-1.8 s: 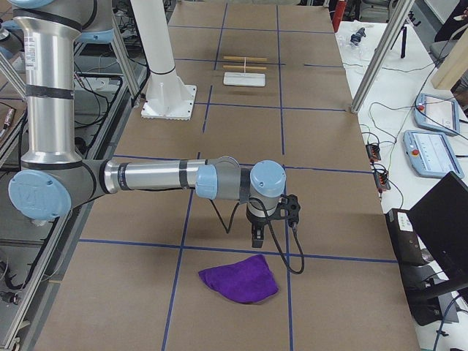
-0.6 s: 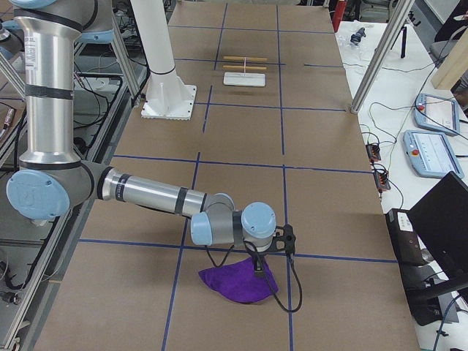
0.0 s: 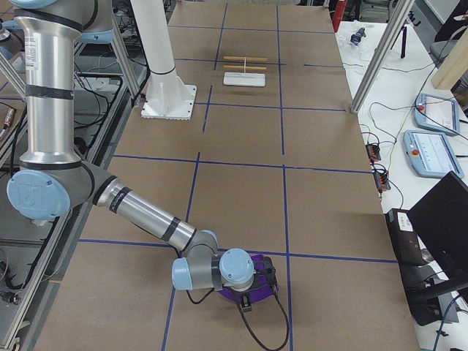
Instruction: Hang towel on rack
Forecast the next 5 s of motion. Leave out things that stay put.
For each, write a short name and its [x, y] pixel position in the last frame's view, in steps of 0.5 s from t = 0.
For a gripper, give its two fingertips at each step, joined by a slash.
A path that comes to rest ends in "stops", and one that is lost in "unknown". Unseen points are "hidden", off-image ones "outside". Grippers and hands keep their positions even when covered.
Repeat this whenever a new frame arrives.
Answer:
purple towel: [243, 280] [243, 280] [243, 280] [245, 280] [251, 274] [278, 234] [306, 193] [311, 135] [302, 98] [283, 78] [274, 69]
robot's left gripper: outside outside outside outside outside outside outside outside/[283, 3] [289, 19]/[290, 19] [285, 38]/[289, 33] [282, 50]/[289, 42]
robot's right gripper: [241, 275]/[246, 302] [236, 281]/[242, 308] [236, 277]/[242, 303] [238, 281]/[242, 298] [245, 283]/[245, 285] [270, 250]/[271, 251] [302, 186]/[303, 188] [313, 123]/[313, 124] [297, 83]/[297, 84] [275, 67]/[275, 69] [267, 64]/[268, 65]

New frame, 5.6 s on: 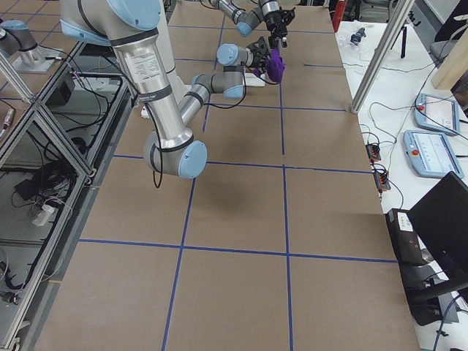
purple towel: [272, 67] [272, 67] [272, 67] [273, 67] [273, 66] [274, 66] [279, 60] [276, 58] [262, 62] [252, 62] [248, 60]
robot's left gripper: [277, 57]/[284, 49] [275, 59]/[281, 52] [275, 60]/[280, 54] [277, 57]/[278, 57] [277, 55]/[277, 55] [276, 53]/[277, 53] [279, 48]/[279, 48] [284, 46]/[284, 46] [268, 54]/[268, 54] [252, 49]/[252, 49] [247, 45]/[247, 45]
robot's right gripper: [267, 61]/[267, 62] [267, 61]/[267, 62] [266, 62]/[267, 63] [266, 62]/[266, 63] [264, 62]/[265, 64] [254, 65]/[260, 80] [245, 91]/[251, 108] [257, 117]/[261, 134] [260, 140]/[266, 158] [255, 157]/[260, 176] [255, 157]/[259, 177]

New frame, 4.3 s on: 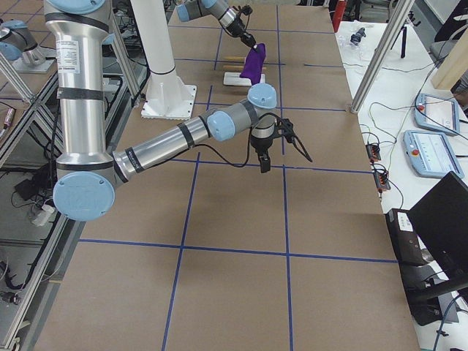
robot's left gripper: [259, 53]/[259, 53] [247, 46]/[248, 46] [248, 43]/[248, 43] [249, 41]/[249, 41] [248, 40]/[250, 43] [250, 29]/[254, 39] [258, 22]/[259, 33] [273, 15]/[271, 26] [283, 1]/[280, 9] outside outside
robot's right gripper: [258, 152]/[263, 171] [255, 158]/[259, 177] [256, 156]/[260, 176] [256, 156]/[261, 176] [257, 156]/[261, 176] [257, 158]/[262, 177] [259, 166]/[263, 186] [262, 191]/[267, 213] [261, 213]/[266, 238] [266, 212]/[271, 237] [263, 214]/[266, 239]

